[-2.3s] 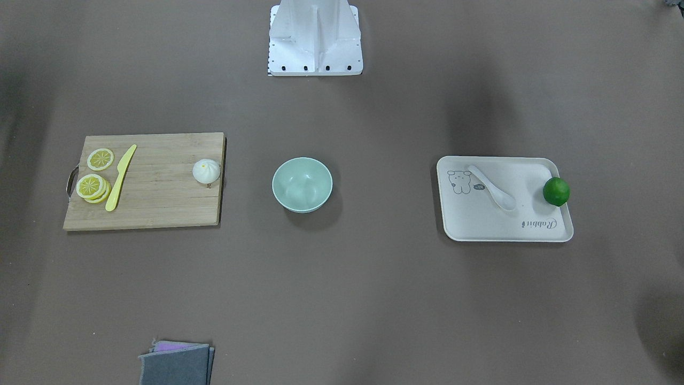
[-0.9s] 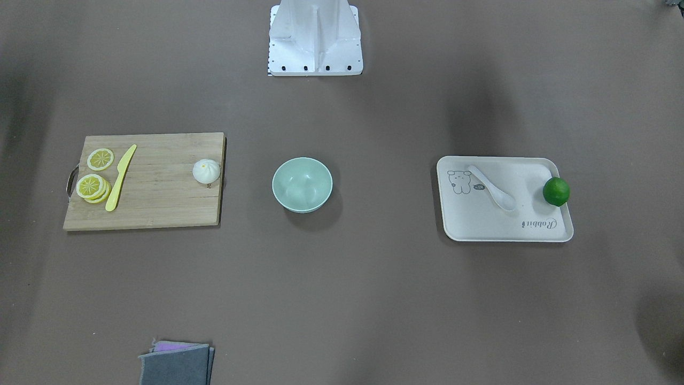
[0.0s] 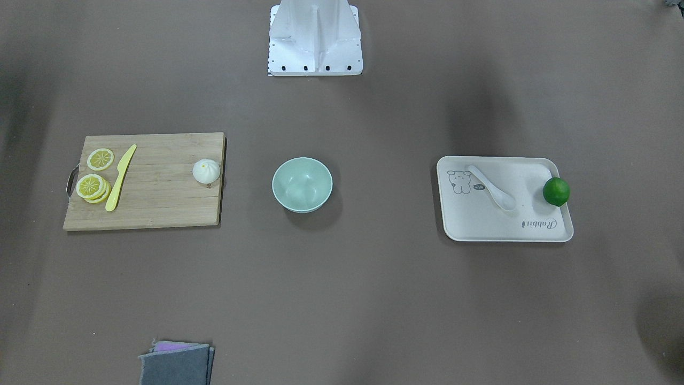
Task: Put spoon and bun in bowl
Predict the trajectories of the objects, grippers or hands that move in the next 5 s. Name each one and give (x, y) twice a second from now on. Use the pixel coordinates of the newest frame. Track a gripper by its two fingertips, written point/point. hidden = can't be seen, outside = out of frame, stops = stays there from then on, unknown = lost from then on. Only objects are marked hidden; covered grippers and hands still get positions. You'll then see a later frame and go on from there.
robot's left gripper: outside outside outside outside outside/(642, 147) (596, 176)/(555, 177) (539, 183)/(503, 189) (505, 180)/(473, 187) (502, 179)/(471, 186) (495, 185)/(482, 188) (489, 184)/(483, 185)

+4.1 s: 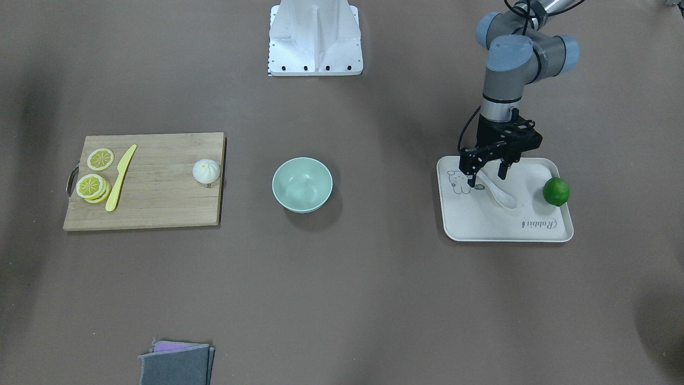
white spoon: (495, 189) (489, 191) (482, 192) (476, 193) (453, 191) (428, 189) (403, 186) (382, 175) (360, 165) (335, 155) (306, 148)
white round bun: (206, 171) (206, 171) (206, 171) (206, 171) (206, 171) (206, 171) (206, 171) (209, 171) (211, 170) (216, 170) (224, 169)
robot's left gripper: (502, 180)/(472, 187) (492, 186)/(485, 187) (487, 183)/(481, 184) (452, 181)/(446, 181) (409, 172)/(402, 173) (399, 171)/(393, 171) (400, 171)/(393, 172) (400, 172)/(393, 172) (377, 164)/(370, 164) (326, 132)/(320, 132) (309, 138)/(303, 138)
robot's right gripper: outside outside outside outside (134, 149)/(90, 150) (211, 159)/(172, 160) (223, 173)/(186, 173) (215, 176)/(200, 176) (216, 172)/(206, 172) (218, 173)/(212, 173) (224, 172)/(219, 172)

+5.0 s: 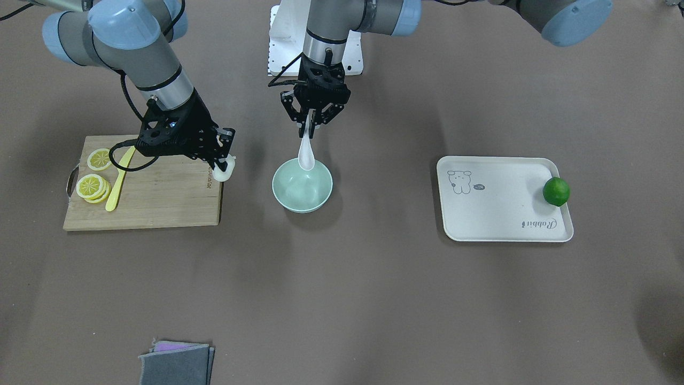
white spoon: (307, 147) (304, 159) (301, 171) (298, 181) stops
white round bun: (223, 169) (232, 166) (240, 163) (252, 162) (282, 169) (297, 181) (307, 194) (310, 192) (314, 190) stops
robot's left gripper: (309, 137)/(303, 137) (309, 150)/(302, 149) (302, 165)/(292, 164) (350, 181)/(311, 175) (440, 188)/(398, 179) (459, 187)/(416, 179) (462, 187)/(418, 180) (484, 192)/(439, 185) (608, 197)/(556, 191) outside/(678, 170) outside
robot's right gripper: (223, 172)/(219, 172) (231, 167)/(226, 168) (238, 165)/(233, 165) (252, 165)/(247, 165) (288, 175)/(284, 175) (308, 177)/(289, 179) (324, 172)/(284, 175) (281, 175)/(237, 183) (177, 191)/(128, 196) (21, 201)/outside outside

